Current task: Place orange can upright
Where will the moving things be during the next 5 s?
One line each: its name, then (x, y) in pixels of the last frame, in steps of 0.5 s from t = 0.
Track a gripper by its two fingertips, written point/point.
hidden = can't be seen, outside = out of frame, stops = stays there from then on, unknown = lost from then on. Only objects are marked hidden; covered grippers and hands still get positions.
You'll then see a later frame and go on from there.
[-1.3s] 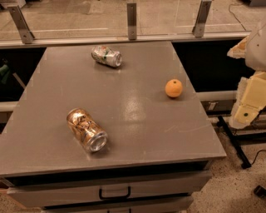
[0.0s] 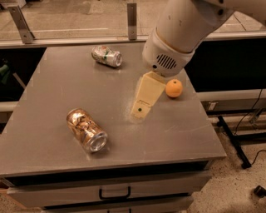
orange soda can: (87, 130) (87, 130) (87, 130) (87, 130) (87, 130) (87, 130) (95, 127) (94, 128) (92, 116) (88, 96) (83, 77)
robot gripper: (135, 120)/(153, 63) (120, 118)/(143, 63) (94, 114)/(125, 67) (65, 114)/(110, 75) (52, 124)/(112, 91) (58, 133)/(110, 105) (73, 133)/(106, 114) (76, 132)/(103, 114) (75, 120)/(100, 102) (68, 98)/(92, 82) (62, 76)/(85, 61)

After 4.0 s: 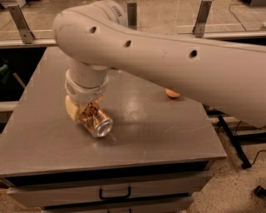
orange soda can: (92, 116) (88, 96) (83, 77) (81, 65) (86, 65) (92, 66) (94, 73) (97, 80) (101, 84) (104, 87) (105, 88)
robot gripper: (75, 120)/(100, 102) (68, 98)/(92, 82) (62, 76)/(85, 61) (60, 63)/(81, 47) (68, 61)/(85, 45) (74, 62)/(89, 46) (77, 71)/(91, 54) (81, 77)/(94, 60) (84, 81)/(97, 62) (85, 92)/(103, 61) (92, 91)/(117, 53)

